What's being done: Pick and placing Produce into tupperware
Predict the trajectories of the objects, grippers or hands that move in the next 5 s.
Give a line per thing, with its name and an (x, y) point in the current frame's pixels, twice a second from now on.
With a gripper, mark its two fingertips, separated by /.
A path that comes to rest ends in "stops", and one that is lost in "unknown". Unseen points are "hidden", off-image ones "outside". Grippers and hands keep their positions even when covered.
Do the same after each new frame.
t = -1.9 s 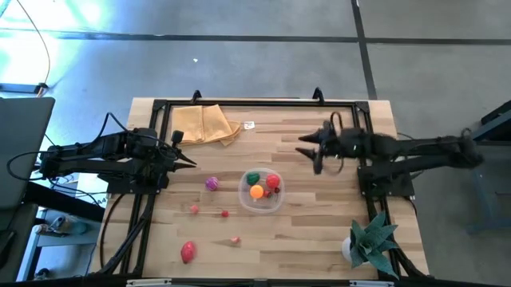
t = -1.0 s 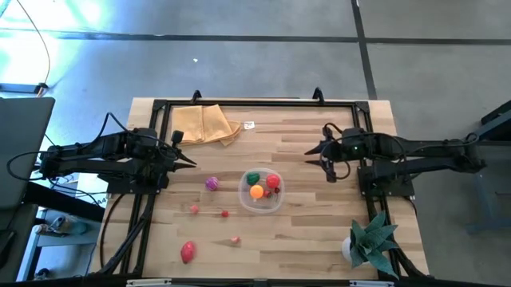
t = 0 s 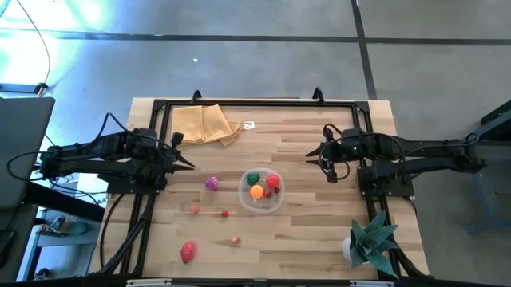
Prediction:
robot's left gripper: (195, 167)/(195, 169) (202, 150)/(202, 151) (203, 141)/(203, 142) (192, 133)/(193, 135) (196, 156)/(197, 157) (212, 175)/(212, 176) (208, 180)/(208, 181) (205, 182)/(206, 186) (206, 172)/(207, 189) (210, 174)/(209, 191) (212, 175)/(211, 190)

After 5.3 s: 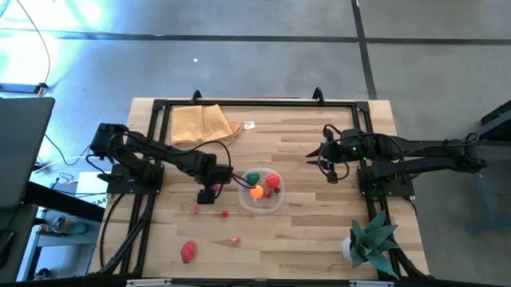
purple toy onion: (212, 183) (212, 183) (212, 183) (214, 183) (217, 179) hidden hidden hidden hidden hidden (249, 199)
robot's left gripper: (213, 177)/(212, 191) (214, 176)/(213, 191) (214, 178)/(213, 190) (214, 177)/(213, 189) (219, 173)/(218, 186) (234, 173)/(232, 187) (251, 183)/(246, 197) (254, 191)/(248, 204) stops

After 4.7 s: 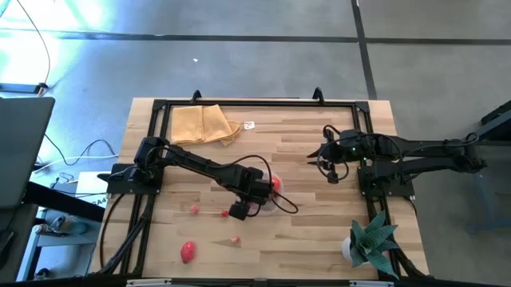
robot's left gripper: (254, 191)/(248, 206) (255, 188)/(248, 203) (242, 178)/(237, 192) (222, 192)/(219, 204) (223, 210)/(218, 219) (229, 208)/(225, 216) (228, 211)/(224, 218) stops

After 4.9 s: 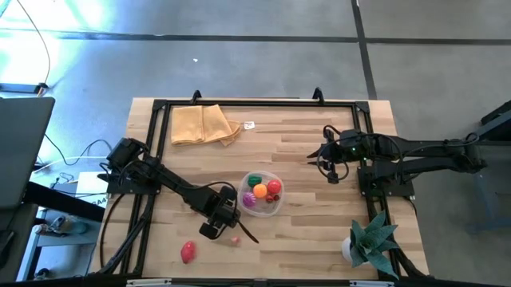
robot's left gripper: (227, 213)/(223, 220) (226, 214)/(224, 218) (227, 213)/(224, 219) (227, 207)/(224, 213) (245, 191)/(242, 197) (254, 183)/(251, 188) stops

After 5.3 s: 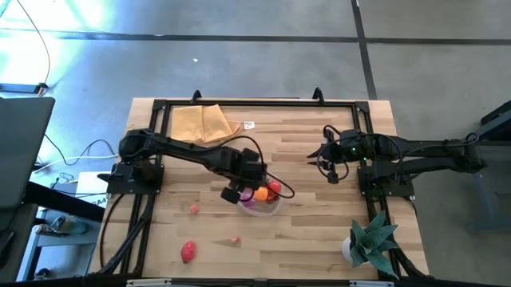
robot's left gripper: (248, 176)/(244, 183) (222, 182)/(220, 190) (202, 194)/(202, 201) (196, 201)/(196, 208) (194, 204)/(195, 211) (194, 203)/(194, 215) (194, 202)/(194, 214) (195, 202)/(195, 214) (196, 204)/(196, 211) (196, 203)/(196, 211) (200, 200)/(200, 207)

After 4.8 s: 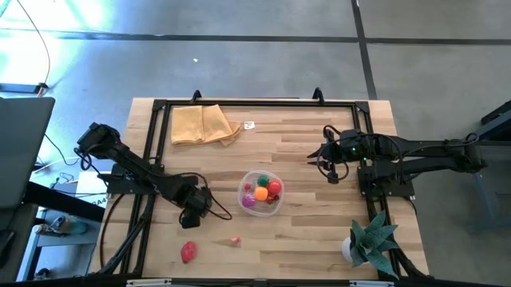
robot's left gripper: (197, 203)/(198, 210) (216, 188)/(216, 196) (245, 175)/(243, 182) (253, 179)/(250, 185) (253, 181)/(250, 187) (253, 182)/(251, 188) (253, 181)/(250, 189) (254, 180)/(250, 188) (240, 181)/(237, 191) (219, 215)/(216, 225) (233, 232)/(229, 242)

